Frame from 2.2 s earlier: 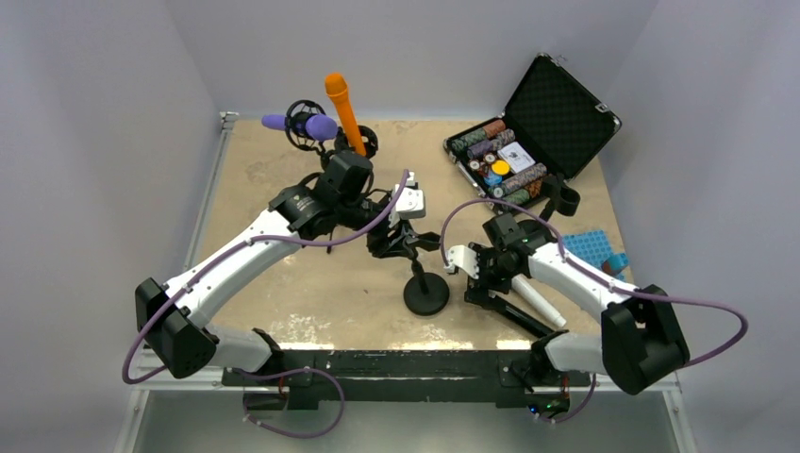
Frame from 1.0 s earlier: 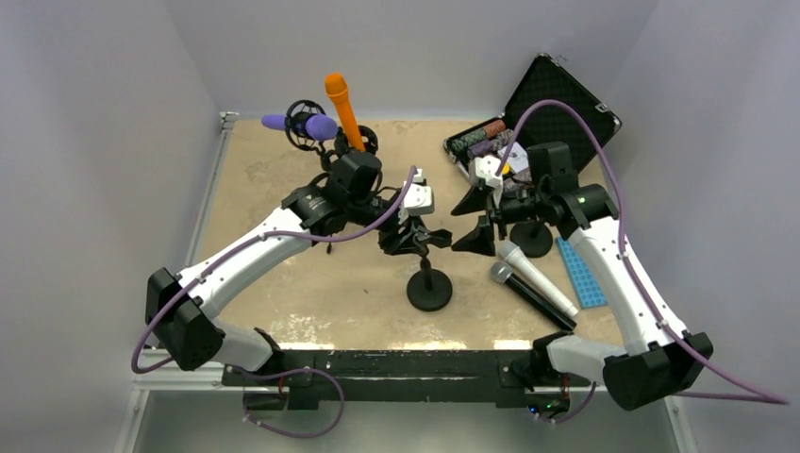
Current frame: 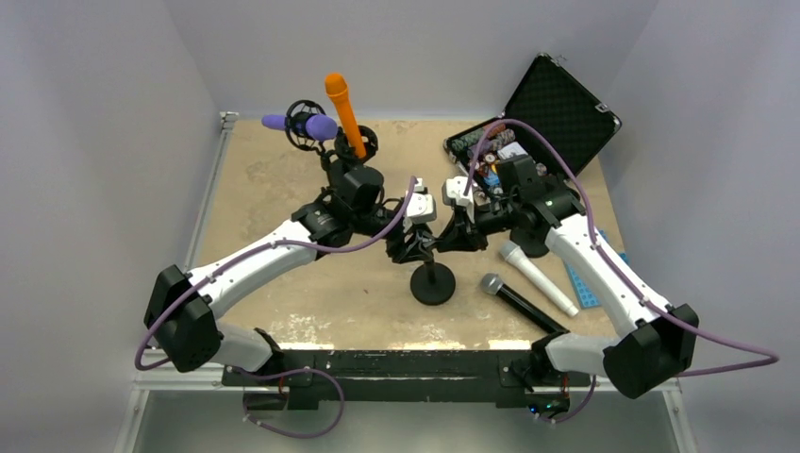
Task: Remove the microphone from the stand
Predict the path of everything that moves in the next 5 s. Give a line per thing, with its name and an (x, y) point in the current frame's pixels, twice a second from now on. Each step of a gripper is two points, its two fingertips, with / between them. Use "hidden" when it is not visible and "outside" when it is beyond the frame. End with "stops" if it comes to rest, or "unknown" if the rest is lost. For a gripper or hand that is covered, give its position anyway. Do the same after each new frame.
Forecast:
black round-base microphone stand: (431, 270) (435, 267) (451, 247) (475, 221) (484, 217) (491, 221) stops
robot's left gripper: (431, 235)/(432, 256) (426, 229)/(431, 265) (408, 223)/(417, 260) (407, 223)/(417, 260) (407, 223)/(417, 259) (408, 223)/(418, 259) (409, 214)/(419, 252) (396, 163)/(410, 212) (284, 123)/(322, 166) (276, 181)/(307, 200) (302, 167)/(327, 183)
robot's right gripper: (438, 246)/(438, 242) (440, 249)/(439, 245) (462, 213)/(463, 209) (485, 192)/(487, 188) (501, 194)/(504, 191) (512, 201)/(515, 198) (497, 206)/(521, 184) (479, 186)/(501, 153) (437, 162)/(452, 127) (390, 133)/(401, 107) (402, 151)/(415, 125)

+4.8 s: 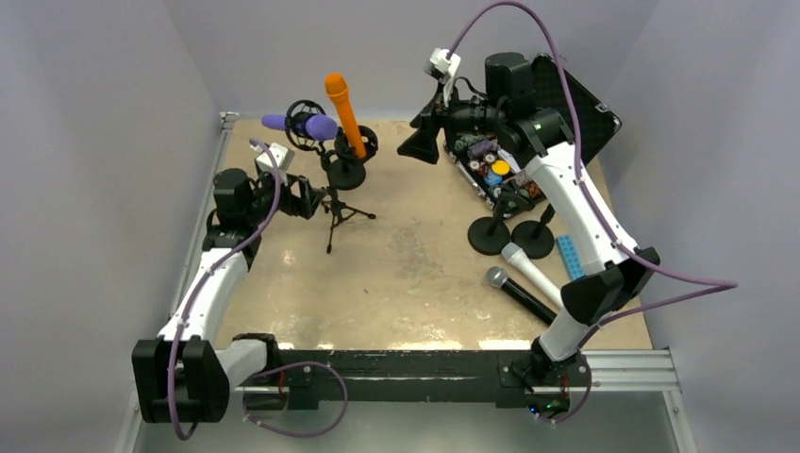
purple microphone: (301, 125) (301, 125) (302, 128) (304, 137) (305, 145) (306, 146) (326, 156) (342, 176) (343, 182) (347, 183) (353, 184)
black tripod stand with shock mount: (326, 174) (326, 174) (327, 176) (330, 181) (334, 187) (335, 188) (348, 205) (358, 226) stops
robot's left gripper: (298, 179)/(325, 192) (314, 172)/(334, 189) (331, 186)/(339, 198) (338, 195)/(343, 203) (341, 199)/(345, 207) (344, 201)/(347, 208) (356, 218)/(360, 226) (363, 230)/(369, 243) (333, 228)/(355, 258) (298, 218)/(326, 257) (315, 154)/(342, 189)
robot's right gripper: (398, 150)/(410, 124) (406, 151)/(420, 123) (412, 160)/(427, 131) (383, 151)/(395, 116) (335, 156)/(345, 125) (325, 152)/(333, 130) (350, 163)/(355, 142) (373, 190)/(377, 168) stops

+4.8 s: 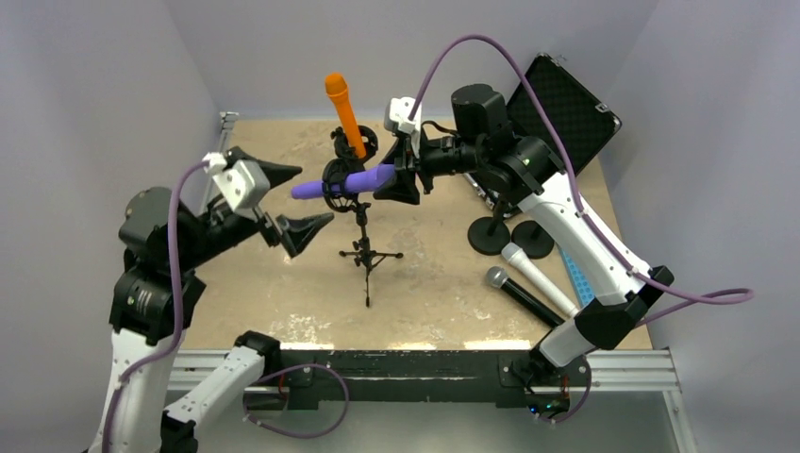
purple microphone: (348, 183) (366, 186) (393, 193) (424, 201) (446, 219) (464, 244) (490, 261) hidden (509, 259) (487, 214) (496, 208)
robot's left gripper: (303, 169)/(333, 211) (322, 148)/(347, 173) (321, 151)/(346, 170) (322, 149)/(350, 170) (321, 142)/(352, 164) (311, 127)/(345, 151) (295, 115)/(333, 140) (287, 112)/(326, 136) (308, 117)/(340, 156) (387, 156)/(388, 228) (444, 164)/(444, 211)
robot's right gripper: (375, 191)/(378, 168) (386, 194)/(388, 168) (423, 208)/(425, 178) (453, 221)/(457, 189) (465, 232)/(470, 203) (472, 259)/(474, 234) (493, 273)/(490, 249) (517, 287)/(513, 264) (518, 273)/(514, 247) (502, 226)/(508, 197) (512, 230)/(522, 197)

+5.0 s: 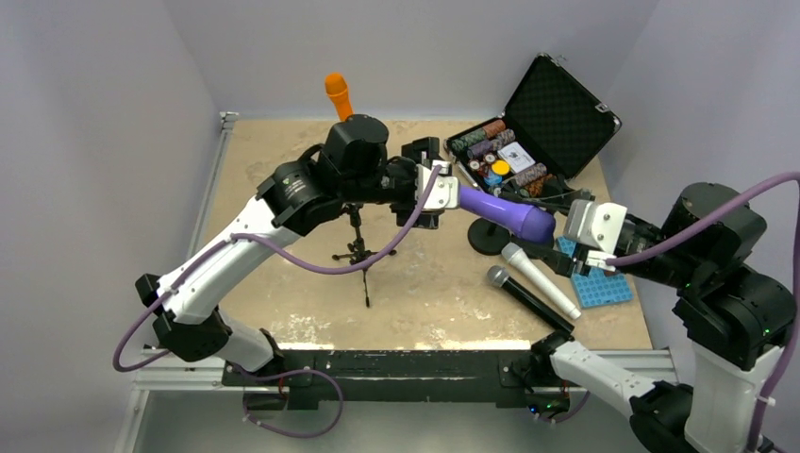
purple microphone: (498, 209) (488, 186) (475, 141) (469, 101) (473, 96) (485, 101) (496, 147) (491, 225) (488, 269) (496, 286) (503, 302)
robot's left gripper: (445, 164)/(445, 210) (459, 192)/(457, 209) (447, 153)/(454, 168) (472, 136)/(478, 152) (476, 134)/(481, 150) (470, 125)/(482, 161) (417, 100)/(438, 150) (367, 42)/(401, 94) (341, 36)/(380, 87) (314, 33)/(359, 84) (316, 42)/(360, 91)
robot's right gripper: (512, 230)/(522, 197) (490, 217)/(500, 186) (473, 189)/(503, 147) (440, 143)/(460, 110) (443, 123)/(463, 85) (441, 99)/(449, 85) (486, 128)/(498, 110) (472, 253)/(476, 241) (460, 282)/(464, 273) (481, 299)/(486, 290) (496, 310)/(511, 287)

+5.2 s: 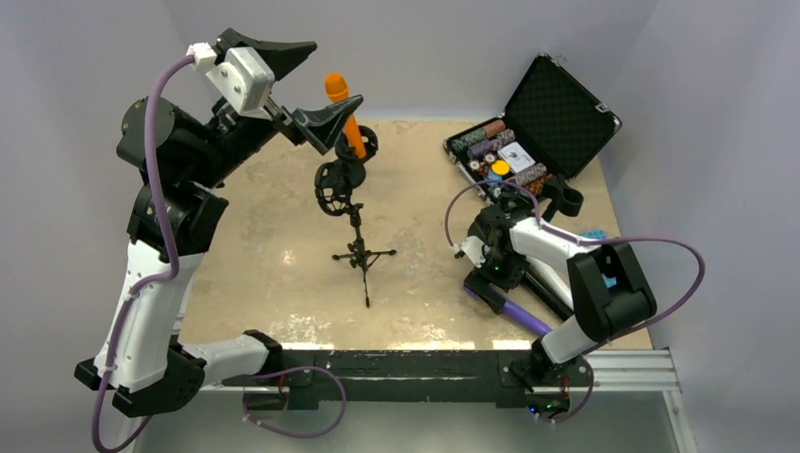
black microphone with silver head: (536, 288) (529, 299) (522, 309) stops
white microphone: (545, 275) (537, 284) (529, 291) (530, 290) (538, 282) stops
robot's left gripper: (315, 43)/(359, 92) (312, 55)/(356, 104) (279, 83)/(323, 133) (277, 158)/(310, 201) (300, 156)/(321, 198) (303, 162)/(329, 179) (319, 158)/(338, 166) (325, 178)/(340, 184) (331, 179)/(342, 183) (333, 181)/(343, 186) (336, 190)/(346, 195)
robot's right gripper: (498, 311)/(514, 286) (486, 294)/(503, 267) (450, 248)/(463, 216) (413, 180)/(422, 144) (390, 189)/(389, 158) (368, 204)/(364, 176) (359, 217)/(353, 194) (346, 219)/(342, 199) (349, 223)/(346, 209) (351, 226)/(347, 211) (354, 240)/(351, 228)

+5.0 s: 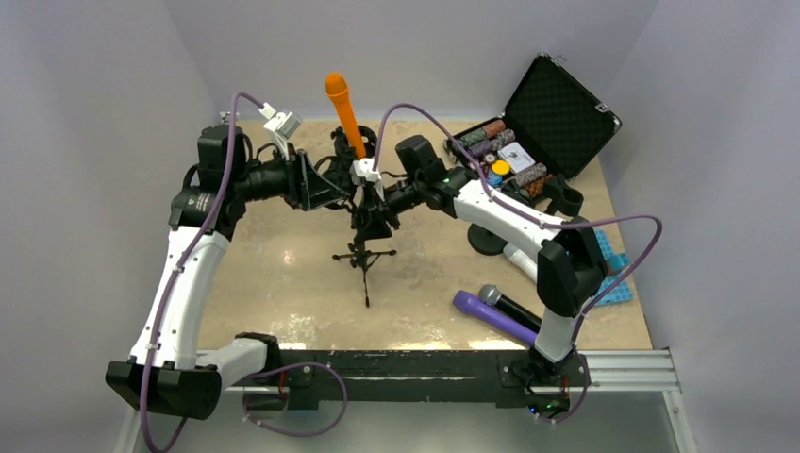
black tripod stand with shock mount: (354, 229) (351, 227) (370, 225) (384, 224) (388, 223) (390, 224) (391, 224) (398, 221) (402, 214) (403, 207) (405, 206)
robot's left gripper: (336, 189)/(346, 195) (316, 186)/(339, 207) (304, 218)/(323, 257) (362, 223)/(371, 244) (381, 233)/(386, 253) (385, 244)/(388, 256) (387, 243)/(390, 249) (389, 244)/(391, 246) (394, 238)/(395, 236) (396, 229)/(398, 216) (359, 213)/(371, 203)
robot's right gripper: (355, 241)/(352, 229) (354, 236)/(353, 234) (372, 233)/(372, 231) (386, 234)/(386, 232) (390, 234)/(390, 232) (391, 234)/(391, 233) (391, 234)/(391, 233) (393, 234)/(394, 232) (399, 230)/(400, 228) (400, 222)/(400, 220) (399, 218)/(399, 216)

